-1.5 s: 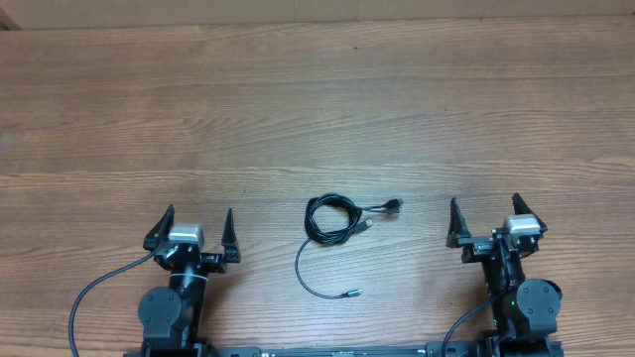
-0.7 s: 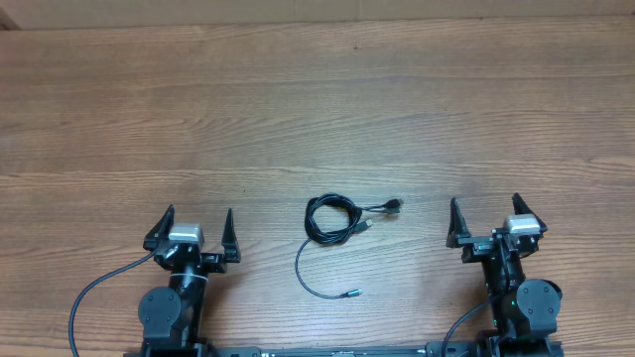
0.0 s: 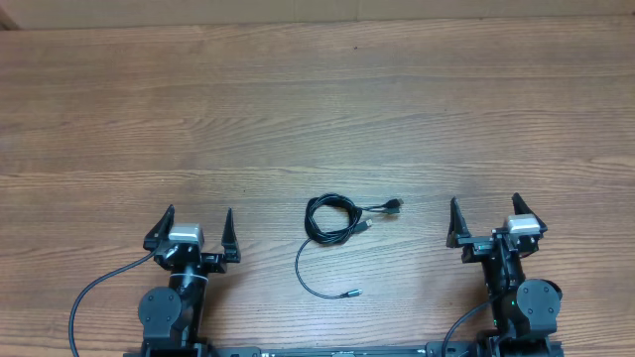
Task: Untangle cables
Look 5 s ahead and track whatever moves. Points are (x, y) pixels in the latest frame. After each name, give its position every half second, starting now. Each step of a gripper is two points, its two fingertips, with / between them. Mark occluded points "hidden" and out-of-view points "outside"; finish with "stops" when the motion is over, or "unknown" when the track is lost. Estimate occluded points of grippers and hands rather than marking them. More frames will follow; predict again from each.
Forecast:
robot's left gripper: (176, 208)/(229, 211) (176, 208)/(229, 211) (176, 208)/(229, 211) (176, 208)/(229, 211) (176, 208)/(229, 211) (176, 208)/(229, 211) (176, 208)/(229, 211) (171, 208)/(225, 209) (152, 203)/(213, 205) (169, 170)/(228, 177) (237, 138)/(276, 146)

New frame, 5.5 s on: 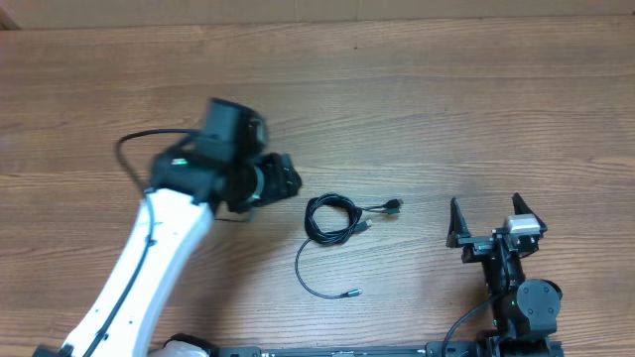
black cable bundle: (335, 226) (335, 226) (335, 226) (335, 226) (337, 220) (294, 195) (294, 199) (299, 197) (304, 195) (307, 193) (314, 191)
robot's left gripper: (270, 195)/(301, 184) (294, 216)/(318, 202) (300, 221)/(317, 211) (305, 218)/(313, 213) (308, 216)/(309, 216) (282, 180)/(283, 180) (285, 189)/(285, 189) (290, 192)/(290, 191) (297, 183)/(297, 182) (298, 182)/(298, 182) (308, 176)/(308, 175)
robot's right gripper: (457, 200)/(512, 195) (457, 200)/(512, 195) (457, 200)/(512, 195) (457, 200)/(512, 195) (457, 200)/(512, 195) (457, 200)/(512, 196) (457, 200)/(512, 195) (456, 200)/(512, 195) (427, 216)/(442, 212) (432, 213)/(444, 225) (416, 203)/(420, 237)

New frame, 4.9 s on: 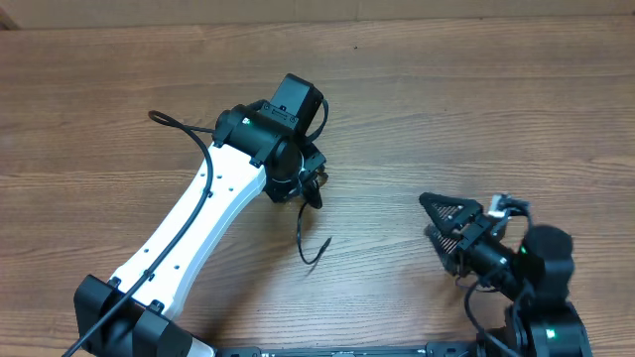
black cable bundle: (312, 191) (323, 191) (326, 192) (315, 205) (296, 220) (296, 220) (296, 220) (296, 220) (296, 220) (296, 214) (294, 204)
robot's left gripper: (304, 178)/(304, 178) (319, 178)/(319, 178) (328, 180)/(328, 180) (333, 173)/(333, 173) (290, 186)/(311, 174) (251, 204)/(275, 191) (192, 181)/(215, 164) (180, 181)/(202, 162) (180, 181)/(204, 161) (181, 181)/(204, 162) (217, 173)/(238, 161)
robot's right gripper: (421, 200)/(427, 228) (375, 215)/(384, 254) (349, 198)/(354, 238) (331, 196)/(331, 232) (349, 200)/(359, 235) (340, 203)/(367, 222) (331, 202)/(368, 215) (315, 221)/(342, 231) (311, 210)/(336, 219) (311, 219)/(312, 219) (320, 183)/(320, 183)

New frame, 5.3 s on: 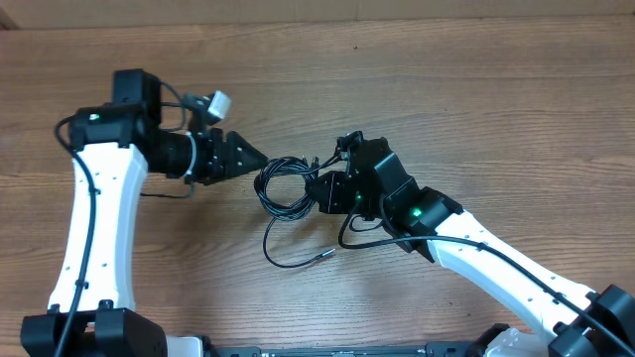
black cable bundle: (291, 195) (301, 184) (315, 187) (317, 203) (315, 218) (311, 214) (309, 208) (307, 204) (299, 203) (292, 206) (287, 213)
robot's left gripper: (254, 167)/(269, 162) (251, 181)/(270, 175) (202, 199)/(226, 192) (196, 228)/(238, 218) (254, 202)/(264, 197) (268, 208)/(275, 204) (278, 200)/(278, 200) (279, 199)/(279, 199) (274, 215)/(274, 215) (250, 239)/(250, 238) (255, 215)/(255, 214)
robot's right gripper: (312, 187)/(312, 187) (321, 177)/(321, 177) (331, 177)/(331, 177) (356, 198)/(356, 198) (337, 210)/(337, 209) (329, 204)/(329, 204) (329, 200)/(329, 200) (329, 191)/(329, 191) (320, 187)/(320, 187) (322, 174)/(322, 174) (328, 192)/(341, 192)

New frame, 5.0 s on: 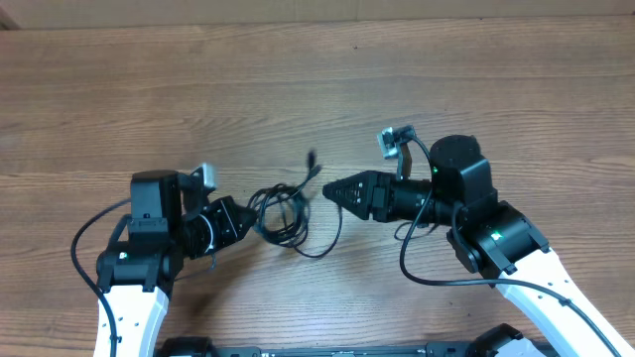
black cable bundle: (287, 213) (297, 208) (304, 204) (298, 206) (292, 205) (290, 206) (288, 207) (289, 204) (292, 194) (304, 190) (316, 185)
robot's left gripper: (255, 215)/(255, 214) (274, 202)/(275, 202) (274, 200)/(275, 200) (247, 222)/(264, 210) (246, 220)/(254, 214) (241, 224)/(255, 210) (250, 219)/(250, 218) (252, 240)/(253, 239) (243, 256)/(255, 236) (230, 226)/(253, 188) (228, 191)/(255, 160)
robot's right gripper: (328, 192)/(341, 192) (319, 211)/(341, 220) (307, 212)/(313, 215) (307, 213)/(308, 213) (304, 211)/(305, 211) (301, 209)/(301, 210) (296, 208)/(297, 208) (303, 200)/(303, 200) (305, 189)/(305, 189) (313, 177)/(313, 177) (324, 187)/(324, 188)

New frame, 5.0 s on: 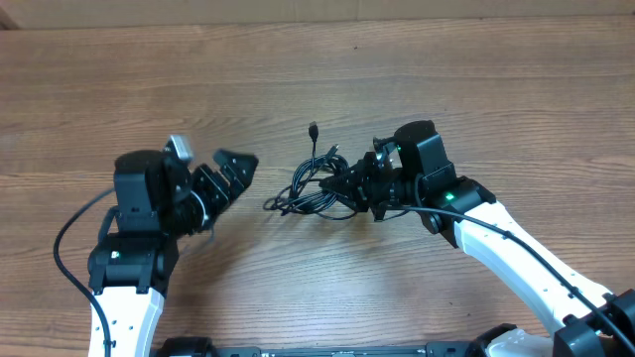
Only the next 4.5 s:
black cable bundle: (316, 185) (315, 189) (317, 194) (320, 191) (325, 185) (329, 187) (333, 194) (343, 187) (348, 172) (328, 175)
robot's left gripper: (228, 191)/(255, 160) (232, 256)/(260, 217) (247, 257)/(283, 226) (263, 240)/(302, 212) (262, 213)/(298, 183) (264, 204)/(297, 173) (283, 192)/(284, 191) (261, 214)/(262, 214) (235, 222)/(258, 209) (261, 225)/(286, 209)
robot's right gripper: (324, 187)/(324, 188) (327, 193)/(327, 194) (329, 198)/(329, 199) (329, 198)/(329, 199) (332, 196)/(332, 197) (331, 197)/(331, 197) (328, 203)/(328, 203) (340, 189)/(340, 189) (357, 178)/(357, 178) (332, 180)/(332, 180)

